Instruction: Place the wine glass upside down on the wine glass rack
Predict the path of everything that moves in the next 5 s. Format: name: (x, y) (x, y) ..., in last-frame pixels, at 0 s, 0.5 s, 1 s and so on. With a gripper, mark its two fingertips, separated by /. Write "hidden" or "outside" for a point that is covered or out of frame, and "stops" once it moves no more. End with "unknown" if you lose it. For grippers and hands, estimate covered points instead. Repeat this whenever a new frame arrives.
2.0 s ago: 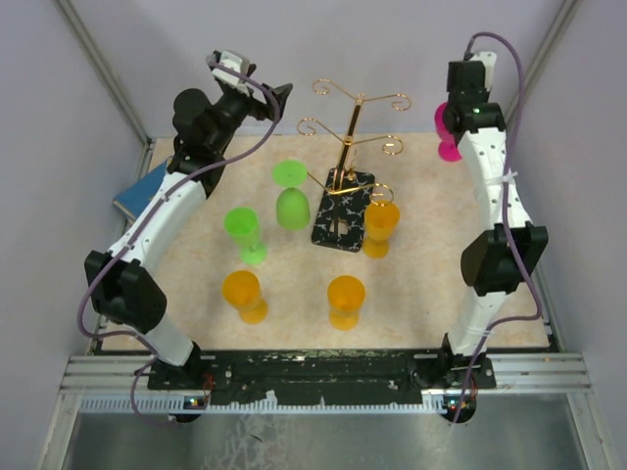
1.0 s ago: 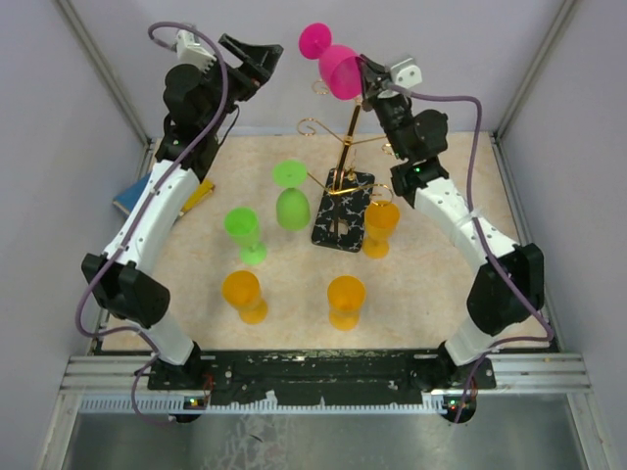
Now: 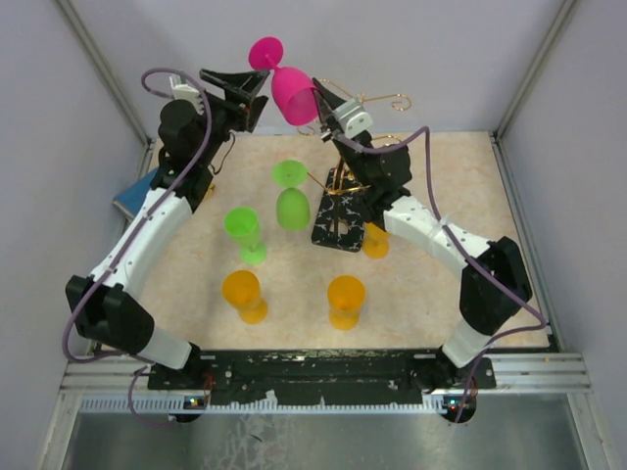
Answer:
pink wine glass: (288, 86) (281, 96) (274, 105) (269, 106) (256, 98) (244, 115) (251, 143) (266, 152) (275, 158) (280, 163) (285, 161)
robot's left gripper: (266, 96)/(267, 71) (266, 92)/(266, 70) (265, 90)/(266, 77) (263, 85)/(263, 83) (251, 68)/(251, 68) (222, 64)/(222, 64) (255, 121)/(255, 121) (272, 138)/(272, 138) (283, 144)/(283, 144) (290, 151)/(290, 151) (291, 149)/(291, 149)
robot's right gripper: (310, 79)/(311, 79) (300, 95)/(300, 95) (294, 98)/(294, 98) (287, 104)/(288, 104) (275, 115)/(288, 105) (282, 124)/(314, 101) (331, 85)/(372, 71) (350, 92)/(390, 79) (352, 96)/(391, 82) (356, 99)/(396, 85) (359, 98)/(398, 85)

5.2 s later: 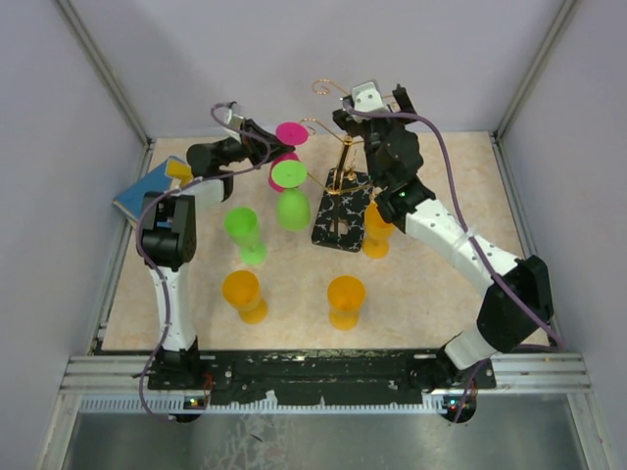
pink wine glass: (287, 160) (297, 158) (307, 156) (310, 150) (311, 147) (307, 146) (302, 144) (297, 144) (301, 147) (310, 149) (309, 150)
green wine glass: (292, 197) (292, 197) (292, 197) (287, 192) (283, 188) (283, 189) (284, 190) stops
robot's left gripper: (295, 147)/(295, 147) (303, 146)/(303, 146) (315, 146)/(315, 146) (316, 139)/(316, 139) (316, 134)/(316, 134) (312, 131)/(312, 131) (305, 127)/(305, 127) (300, 130)/(300, 130) (306, 134)/(307, 134) (307, 131)/(312, 143) (283, 125)/(295, 150)

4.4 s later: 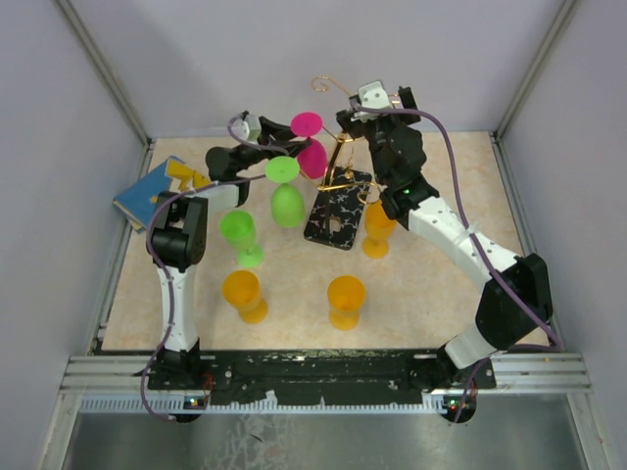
green wine glass: (241, 237) (241, 237) (241, 237) (241, 237) (241, 237) (241, 237) (241, 237) (241, 237) (241, 237) (242, 227) (252, 158)
robot's left gripper: (307, 131)/(311, 142) (288, 125)/(299, 150) (264, 115)/(281, 132) (245, 105)/(268, 117) (230, 73)/(257, 86) (217, 87)/(247, 99) (212, 151)/(242, 156) (208, 196)/(233, 195) (219, 224)/(236, 223) (226, 219)/(226, 219) (179, 109)/(179, 109)
robot's right gripper: (358, 102)/(400, 87) (362, 100)/(403, 87) (404, 84)/(447, 84) (421, 145)/(461, 148) (409, 197)/(442, 199) (419, 183)/(456, 183) (416, 111)/(456, 113) (408, 101)/(447, 102) (409, 97)/(449, 98) (410, 95)/(451, 97) (366, 89)/(403, 91)

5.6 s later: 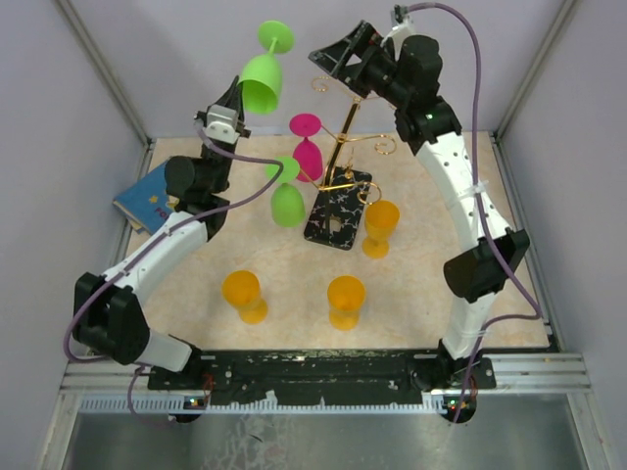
green wine glass: (265, 71) (264, 66) (271, 71) (274, 74) (277, 75) (278, 76) (280, 82) (267, 136) (249, 152) stops
green wine glass: (286, 193) (286, 193) (286, 193) (286, 193) (286, 193) (286, 193) (286, 193) (285, 189) (282, 176) (291, 188) (293, 187)
robot's left gripper: (240, 77)/(240, 77) (242, 76)/(242, 76) (247, 81)/(247, 81) (253, 85)/(253, 85) (257, 87)/(257, 87) (258, 89)/(258, 89) (259, 98)/(271, 102) (266, 104)/(276, 107) (251, 102)/(267, 106) (220, 96)/(247, 98) (173, 67)/(203, 66)
robot's right gripper: (310, 56)/(332, 71) (291, 45)/(302, 61) (278, 54)/(287, 71) (276, 54)/(282, 67) (276, 56)/(279, 64) (279, 55)/(280, 59) (278, 58)/(279, 61) (278, 65)/(278, 65) (278, 66)/(279, 67) (279, 74)/(279, 75) (283, 77)/(284, 79)

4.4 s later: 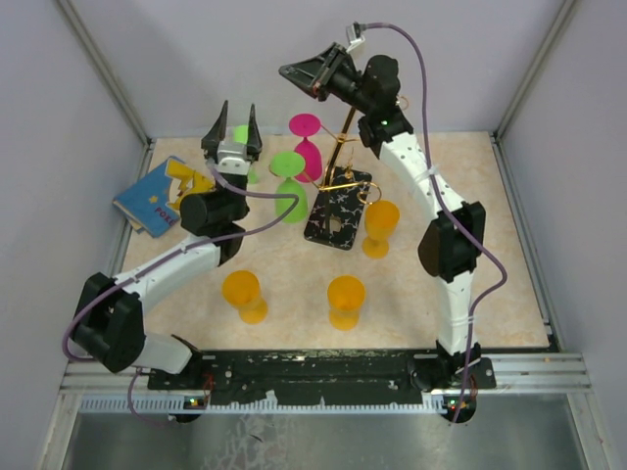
green wine glass: (247, 154) (247, 154) (248, 154) (248, 154) (248, 154) (248, 154) (248, 154) (247, 155) (242, 157) (227, 132) (231, 122)
robot's left gripper: (230, 101)/(255, 104) (182, 70)/(212, 68) (210, 111)/(235, 116) (215, 145)/(233, 152) (225, 169)/(241, 180) (227, 175)/(242, 186) (230, 174)/(242, 182) (238, 176)/(245, 181) (246, 181)/(246, 181) (240, 162)/(240, 162) (241, 161)/(241, 161)
robot's right gripper: (279, 71)/(279, 71) (281, 78)/(282, 80) (295, 74)/(298, 78) (310, 79)/(316, 83) (313, 76)/(320, 81) (316, 75)/(323, 79) (318, 71)/(325, 76) (317, 68)/(325, 73) (316, 71)/(324, 75) (318, 74)/(325, 78) (319, 76)/(330, 80)

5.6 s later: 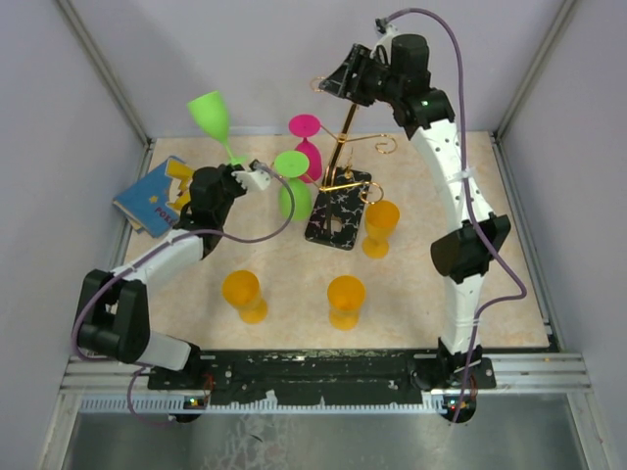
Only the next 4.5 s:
green wine glass: (216, 123) (204, 113) (218, 85) (242, 84) (254, 86) (260, 85) (256, 84) (283, 81) (302, 90) (307, 105)
robot's left gripper: (224, 166)/(224, 166) (218, 158)/(218, 158) (234, 132)/(234, 132) (258, 140)/(258, 140) (267, 143)/(267, 143) (271, 141)/(271, 141) (272, 138)/(274, 142) (258, 126)/(276, 152) (244, 104)/(265, 132) (243, 98)/(258, 125)
robot's right gripper: (320, 87)/(333, 91) (313, 91)/(328, 95) (296, 101)/(308, 103) (275, 97)/(285, 95) (270, 103)/(279, 101) (261, 112)/(269, 110) (263, 114)/(265, 114) (280, 111)/(281, 111) (316, 122)/(317, 123) (321, 133)/(322, 133)

